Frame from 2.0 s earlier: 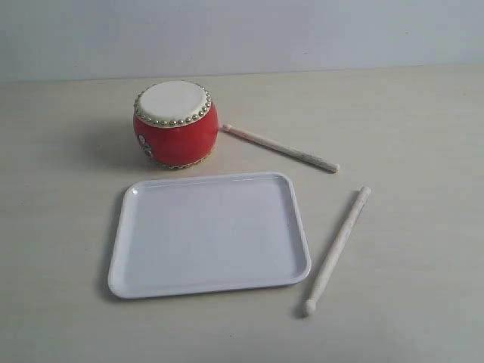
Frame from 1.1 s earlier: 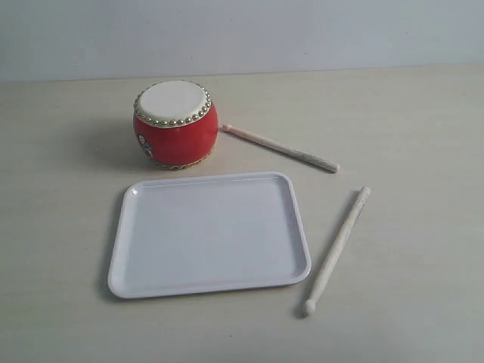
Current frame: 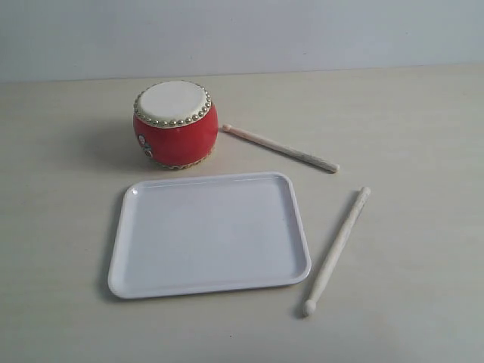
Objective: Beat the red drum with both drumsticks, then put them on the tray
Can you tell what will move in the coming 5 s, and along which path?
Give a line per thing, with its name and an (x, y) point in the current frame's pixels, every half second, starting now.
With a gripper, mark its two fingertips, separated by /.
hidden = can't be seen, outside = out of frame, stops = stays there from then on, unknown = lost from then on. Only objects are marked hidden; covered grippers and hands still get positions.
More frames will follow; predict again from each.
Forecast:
robot's right gripper: outside outside outside outside outside outside outside (474, 5)/(475, 5) (336, 80)/(336, 80) (314, 131)/(316, 129) (299, 147)/(317, 124)

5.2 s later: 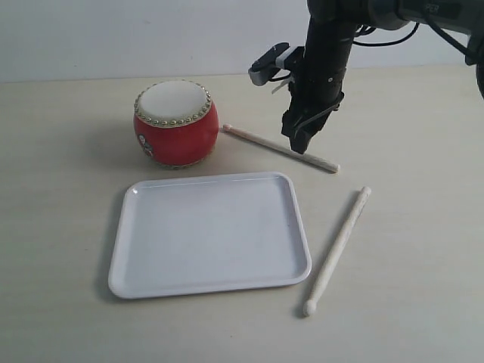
wooden drumstick: (281, 148) (281, 148) (281, 148) (281, 148) (281, 148) (281, 148) (281, 149) (285, 131) (283, 57) (237, 54) (190, 52)
robot's right gripper: (299, 152)/(317, 129) (299, 156)/(317, 134) (298, 154)/(316, 133) (296, 164)/(313, 144) (297, 164)/(314, 144) (300, 172)/(316, 153) (303, 171)/(314, 158) (310, 165)/(316, 160) (315, 74)/(323, 68) (267, 65)/(275, 62) (163, 92)/(167, 89)

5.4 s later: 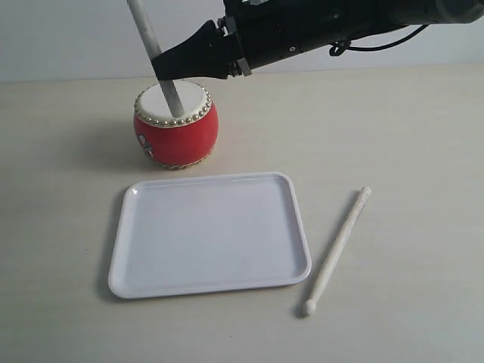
wooden drumstick: (154, 50) (154, 49) (154, 49) (145, 52) (98, 70) (66, 87) (53, 98) stops
robot's left gripper: outside outside outside (35, 48)/(40, 49) (60, 59)/(91, 60) (63, 62)/(93, 62) (67, 67)/(93, 62) (77, 78)/(101, 73) (86, 84)/(102, 82) (91, 83)/(96, 82) (91, 83)/(96, 82)
robot's right gripper: (150, 72)/(154, 70) (150, 71)/(154, 69) (150, 71)/(154, 69) (150, 70)/(154, 69) (103, 111)/(107, 107) (84, 130)/(89, 125) (69, 143)/(74, 137) (67, 145)/(72, 139) (66, 143)/(71, 138) (66, 144)/(71, 138) (63, 146)/(73, 136)

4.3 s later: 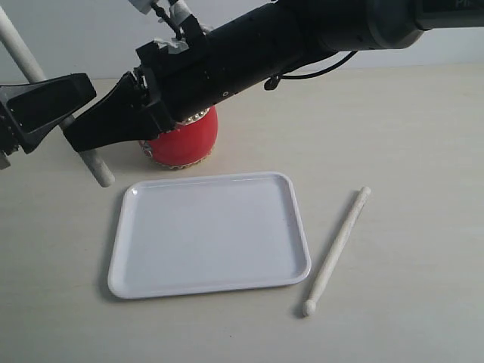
wooden drumstick: (51, 98) (51, 98) (51, 98) (51, 98) (49, 99) (46, 100) (44, 101) (43, 105) stops
robot's left gripper: (91, 83)/(96, 82) (91, 83)/(96, 82) (92, 84)/(97, 84) (91, 87)/(97, 87) (89, 84)/(94, 83) (87, 82)/(93, 81) (80, 109)/(88, 108) (78, 121)/(87, 121) stops
robot's right gripper: (66, 144)/(71, 138) (66, 144)/(71, 138) (56, 151)/(77, 130) (102, 134)/(119, 114) (123, 138)/(123, 138) (91, 168)/(91, 168) (226, 88)/(226, 88) (339, 92)/(339, 91) (355, 159)/(352, 155) (374, 216)/(345, 191) (366, 227)/(341, 207)

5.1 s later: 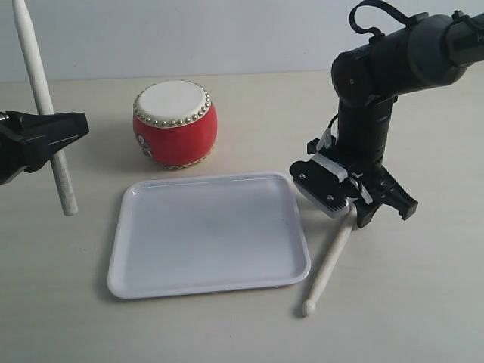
wooden drumstick: (44, 107) (44, 107) (44, 107) (44, 107) (41, 76) hidden (8, 64) (32, 104) (72, 128) (94, 142) (98, 114)
wooden drumstick: (337, 251) (324, 238) (319, 231) (339, 196) (267, 69) (262, 9) (262, 37) (256, 59) (248, 125) (237, 108) (232, 95)
white rectangular tray: (209, 234) (180, 224) (167, 220) stops
robot's left gripper: (79, 122)/(87, 121) (79, 122)/(87, 121) (79, 122)/(87, 121) (79, 122)/(87, 122) (65, 78)/(75, 77) outside (6, 85)/(18, 88) (28, 134)/(39, 137) (79, 153)/(90, 158) (93, 162)/(103, 167) (98, 136)/(107, 141)
robot's right gripper: (366, 226)/(340, 207) (361, 223)/(344, 209) (361, 220)/(352, 212) (390, 196)/(381, 187) (295, 109)/(302, 101) (261, 30)/(272, 25) (269, 72)/(278, 66) (275, 99)/(284, 93) (275, 164)/(284, 158) (255, 142)/(264, 136) (251, 128)/(260, 123)

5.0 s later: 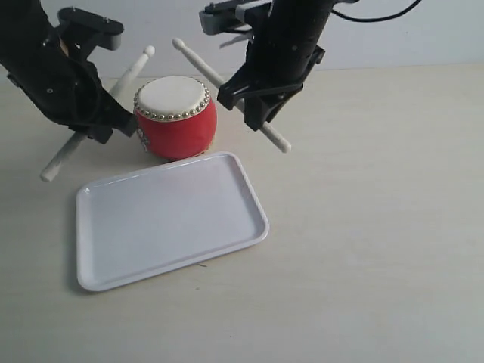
wooden drumstick: (98, 114) (106, 153) (105, 145) (104, 143) (97, 119) (102, 140) (109, 148) (115, 144) (104, 128) (115, 141) (107, 110)
wooden drumstick: (232, 95) (231, 85) (230, 80) (227, 84) (231, 123) (227, 104) (225, 88) (225, 70) (236, 161) (231, 105) (241, 149)
robot's left gripper: (98, 136)/(107, 141) (104, 172)/(113, 177) (93, 123)/(103, 127) (103, 191)/(112, 195) (91, 136)/(101, 140) (110, 197)/(118, 201) (94, 139)/(104, 143) (114, 182)/(123, 186) (104, 163)/(113, 167) (123, 196)/(131, 199) (111, 159)/(121, 163)
robot's right gripper: (251, 128)/(260, 123) (250, 120)/(259, 115) (253, 167)/(262, 161) (246, 93)/(256, 88) (251, 185)/(259, 180) (240, 100)/(250, 95) (248, 192)/(256, 188) (237, 104)/(247, 99) (248, 195)/(257, 190) (241, 117)/(251, 112) (250, 176)/(258, 171)

